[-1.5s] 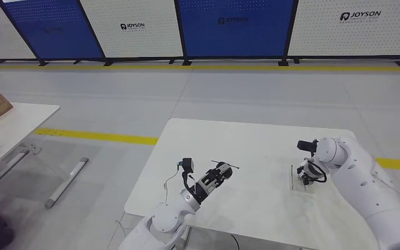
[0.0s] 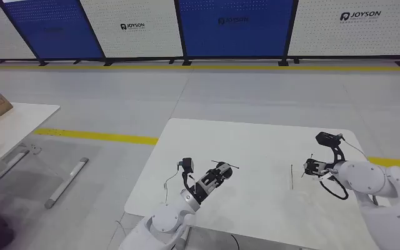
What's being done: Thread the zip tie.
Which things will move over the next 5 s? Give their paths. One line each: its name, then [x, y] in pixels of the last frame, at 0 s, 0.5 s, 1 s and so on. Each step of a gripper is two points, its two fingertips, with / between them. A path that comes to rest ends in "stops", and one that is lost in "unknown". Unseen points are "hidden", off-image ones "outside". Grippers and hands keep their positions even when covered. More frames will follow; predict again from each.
black zip tie: [307, 166] [301, 161] [296, 156] [294, 154] [294, 154] [294, 154] [289, 152] [282, 150] [277, 151] [271, 152] [265, 152]
robot's right gripper: [303, 166]/[303, 166] [289, 154]/[289, 154] [290, 153]/[290, 153] [288, 151]/[289, 151] [289, 151]/[289, 151] [289, 151]/[289, 151] [287, 149]/[287, 149] [275, 147]/[275, 147] [263, 149]/[263, 149] [261, 150]/[261, 150] [256, 152]/[256, 152]

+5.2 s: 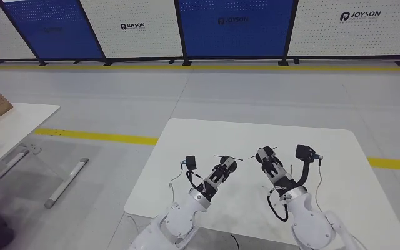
black zip tie: [263, 152] [262, 153] [259, 152] [256, 151] [253, 150] [257, 151] [255, 152] [254, 152] [254, 151] [252, 152] [251, 152]
robot's right gripper: [257, 149]/[257, 149] [257, 149]/[257, 149] [251, 148]/[251, 148] [251, 148]/[251, 148] [249, 146]/[249, 146] [252, 147]/[252, 147] [248, 148]/[249, 148] [250, 148]/[250, 148] [249, 147]/[249, 147] [249, 148]/[249, 148] [246, 148]/[246, 148]

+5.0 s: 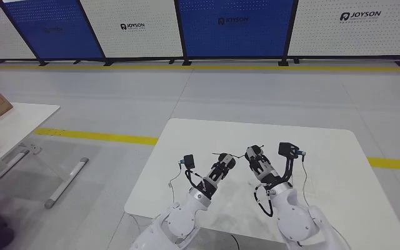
robot's right gripper: [246, 148]/[246, 148] [244, 148]/[244, 148] [251, 147]/[251, 147] [249, 147]/[249, 147] [246, 148]/[246, 148] [241, 150]/[241, 150] [244, 149]/[244, 150] [242, 147]/[249, 150] [239, 152]/[249, 155] [246, 154]/[247, 154] [243, 154]/[244, 154]

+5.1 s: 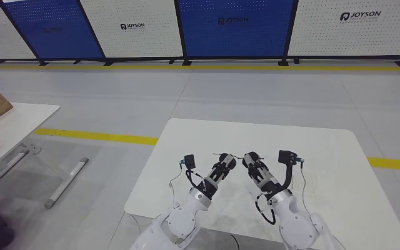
robot's right gripper: [243, 154]/[243, 155] [242, 156]/[242, 156] [245, 155]/[245, 155] [245, 154]/[245, 154] [244, 155]/[244, 155] [243, 155]/[243, 155] [242, 156]/[242, 156] [244, 155]/[245, 155] [237, 159]/[254, 160] [246, 157]/[246, 157] [244, 157]/[244, 157]

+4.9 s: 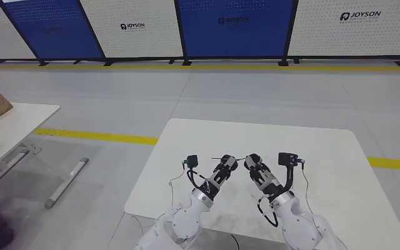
robot's left gripper: [233, 156]/[233, 156] [234, 156]/[234, 156] [232, 157]/[232, 157] [230, 156]/[230, 156] [233, 157]/[233, 157] [234, 156]/[234, 156] [230, 158]/[237, 154] [229, 156]/[234, 153] [231, 154]/[231, 153] [225, 148]/[225, 148] [223, 146]/[223, 146]
robot's right gripper: [244, 157]/[245, 157] [242, 158]/[242, 158] [239, 158]/[245, 159] [240, 158]/[247, 158] [243, 157]/[243, 157] [243, 157]/[243, 157] [245, 157]/[245, 157] [247, 156]/[248, 156] [247, 155]/[248, 155] [242, 156]/[256, 158] [245, 162]/[267, 169]

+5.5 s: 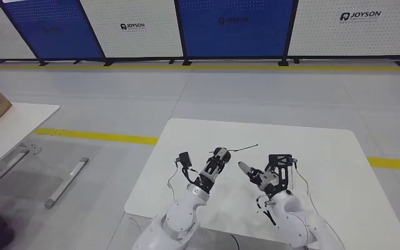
black zip tie: [224, 151] [227, 152] [231, 154] stops
black zip tie: [244, 149] [248, 151] [252, 153] [255, 156] [256, 157] [253, 155] [250, 154] [251, 153] [251, 153] [251, 155] [252, 157]
robot's left gripper: [225, 148]/[225, 147] [230, 149]/[230, 148] [234, 151]/[234, 151] [237, 154]/[237, 153] [237, 153]/[237, 153] [237, 154]/[237, 154] [237, 153]/[237, 153] [236, 152]/[236, 152] [232, 150]/[232, 150] [232, 151]/[232, 151] [235, 155]/[235, 155]
robot's right gripper: [237, 164]/[266, 163] [238, 163]/[262, 162] [241, 161]/[249, 160] [239, 162]/[247, 160] [238, 161]/[246, 160] [241, 159]/[243, 159] [242, 159]/[242, 159] [240, 161]/[241, 161] [242, 161]/[251, 160] [245, 161]/[253, 160] [248, 159]/[251, 159]

